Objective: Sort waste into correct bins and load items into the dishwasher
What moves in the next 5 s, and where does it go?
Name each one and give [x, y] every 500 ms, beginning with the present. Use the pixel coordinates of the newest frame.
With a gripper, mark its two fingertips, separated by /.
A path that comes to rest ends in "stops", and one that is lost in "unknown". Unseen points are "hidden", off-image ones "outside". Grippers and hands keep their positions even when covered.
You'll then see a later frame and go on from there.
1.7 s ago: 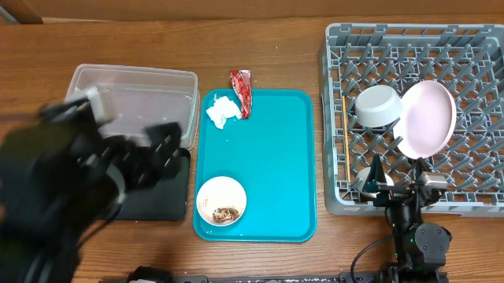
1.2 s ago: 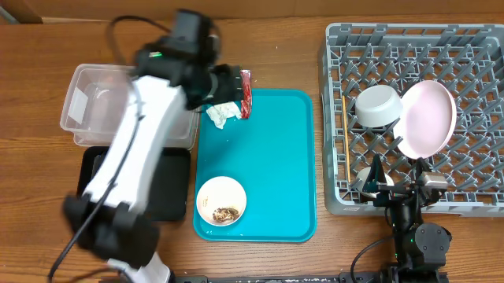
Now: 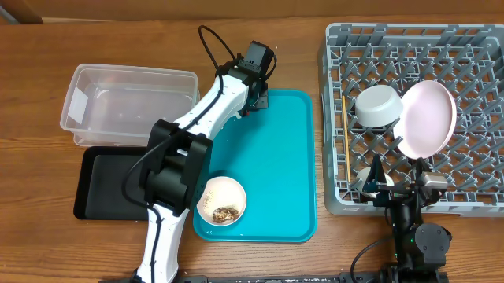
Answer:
red foil wrapper: [242, 93] [208, 99] [174, 105] [159, 107] [157, 106] [158, 106] [159, 106] hidden [156, 106] stops
crumpled white napkin: [223, 111] [223, 111] [223, 111] hidden hidden hidden [152, 119] hidden [150, 122] stops
robot's left gripper: [250, 102]/[250, 102] [228, 98]/[228, 98] [157, 98]/[179, 83] [218, 87]/[246, 86] [220, 112]/[230, 113] [223, 87]/[223, 87] [145, 105]/[167, 95] [183, 117]/[210, 112] [233, 183]/[251, 182] [236, 205]/[251, 205] [242, 200]/[244, 200]

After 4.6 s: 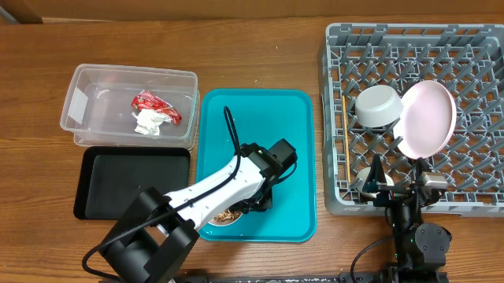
small pink bowl: [221, 201] [221, 195] [232, 171] [235, 138] [183, 160] [153, 171] [150, 167] [144, 164] [147, 167] [168, 147] [248, 101]
rice with brown food scrap: [222, 204] [222, 198] hidden [235, 141] [182, 164] [150, 177] [147, 183] [143, 193] stops
robot's left gripper: [237, 205]/[251, 206] [242, 199]/[242, 199] [255, 175]/[255, 175] [259, 140]/[259, 140] [195, 153]/[195, 152] [159, 159]/[159, 159] [144, 164]/[144, 164] [141, 162]/[141, 162] [143, 165]/[143, 165] [159, 155]/[160, 155] [263, 99]/[263, 99]

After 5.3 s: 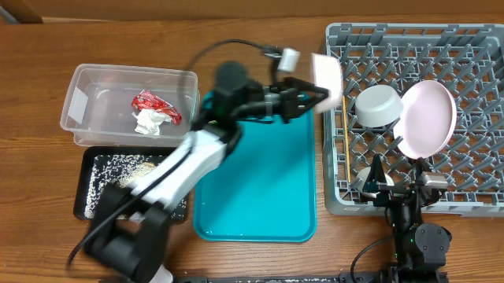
small pink bowl: [327, 83] [360, 84] [358, 78] [358, 87] [358, 97] [358, 106] stops
robot's left gripper: [334, 93]/[334, 93] [365, 86]/[365, 86] [363, 83]/[363, 83] [362, 75]/[363, 75] [362, 73]/[363, 73] [372, 80]/[373, 80] [354, 66]/[365, 72] [317, 77]/[337, 83] [333, 103]/[353, 116] [240, 98]/[280, 112] [71, 163]/[128, 143]

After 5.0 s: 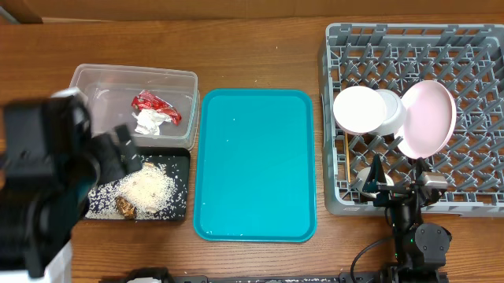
robot's left gripper: [71, 163]/[128, 143] [77, 201]/[129, 177] [81, 198]/[132, 175] stops
robot's right gripper: [377, 157]/[420, 160] [377, 157]/[420, 160] [377, 157]/[420, 160] [373, 157]/[416, 158] [368, 162]/[413, 159] [346, 129]/[383, 123] [346, 109]/[376, 124] [351, 100]/[379, 119] [367, 96]/[399, 123] [366, 111]/[386, 130] [374, 128]/[380, 135]

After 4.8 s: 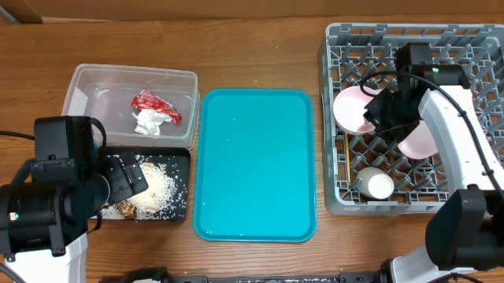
small pink bowl: [360, 109] [363, 99] [377, 56] [387, 51] [396, 50] [396, 52] [383, 52] [394, 50] [397, 51] [380, 61] [364, 73]
robot's right gripper: [370, 124]/[379, 133] [379, 131]/[379, 131] [397, 61]/[397, 61] [408, 65]/[408, 65] [422, 58]/[422, 58] [420, 60]/[420, 60] [394, 62]/[394, 62] [416, 56]/[417, 56] [413, 60]/[413, 60] [379, 69]/[399, 64] [359, 58]/[388, 53]

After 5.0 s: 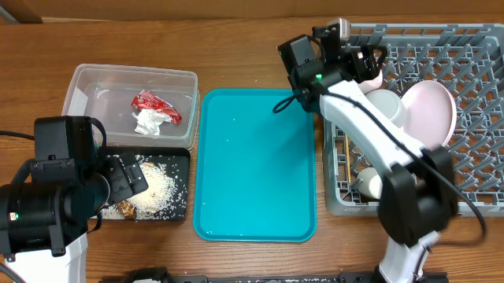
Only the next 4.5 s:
robot's left gripper: [83, 195]/[134, 172] [83, 195]/[134, 172] [83, 195]/[134, 172] [83, 195]/[134, 172] [83, 195]/[134, 172] [83, 195]/[134, 172] [83, 195]/[134, 172] [83, 195]/[134, 172] [83, 195]/[134, 172] [88, 141]/[137, 122]
robot's right gripper: [359, 58]/[388, 53] [290, 94]/[349, 81] [301, 139]/[358, 113] [364, 134]/[425, 133] [389, 117]/[446, 114] [365, 155]/[411, 147] [356, 163]/[398, 154] stops

